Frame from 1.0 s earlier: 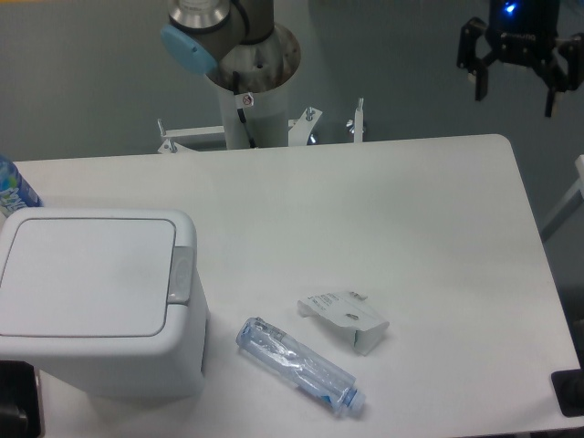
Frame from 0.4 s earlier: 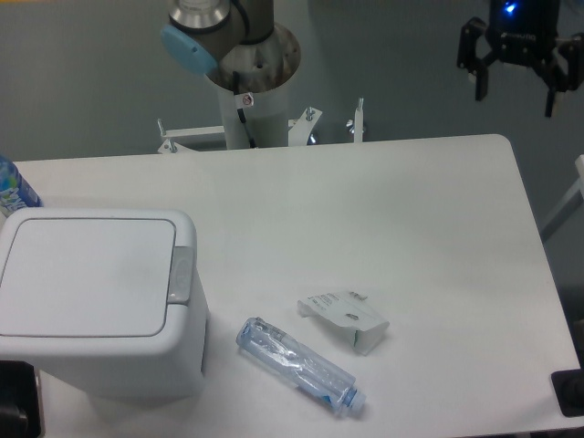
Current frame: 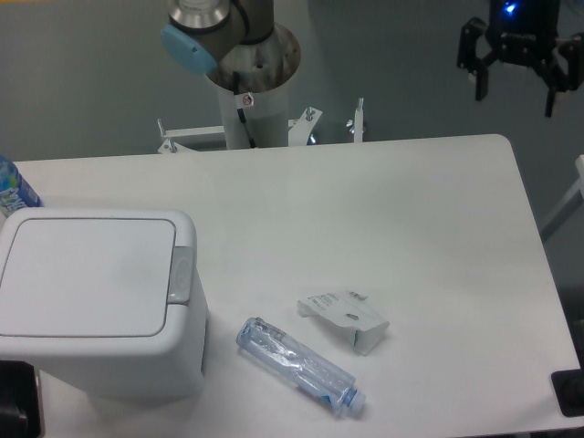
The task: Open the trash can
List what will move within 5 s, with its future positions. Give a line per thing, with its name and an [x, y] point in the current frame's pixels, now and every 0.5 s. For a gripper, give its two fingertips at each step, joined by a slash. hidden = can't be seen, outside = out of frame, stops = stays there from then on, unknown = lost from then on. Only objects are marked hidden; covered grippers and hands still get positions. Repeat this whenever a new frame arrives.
gripper: [549, 111]/[483, 97] [544, 114]/[476, 102] [509, 151]/[436, 149] [454, 181]/[382, 180] [385, 215]/[315, 215] [313, 245]/[244, 244] [279, 264]/[212, 259] [260, 275]/[193, 268] [257, 279]/[190, 272] stops

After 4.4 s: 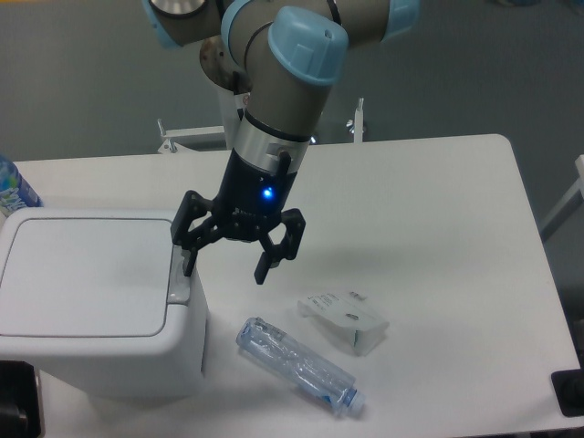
white trash can lid: [88, 277] [88, 277] [88, 277] [88, 277] [88, 277] [88, 277] [87, 277] [70, 271] [19, 257] [14, 257] [14, 257]
gripper: [256, 281]/[189, 273] [255, 282]/[188, 275] [253, 283]/[187, 275] [252, 284]/[186, 277] [252, 284]/[186, 277] [252, 285]/[186, 278] [252, 285]/[187, 278] [253, 286]/[187, 280] [253, 287]/[188, 280] [255, 285]/[187, 278] [296, 279]/[225, 275]

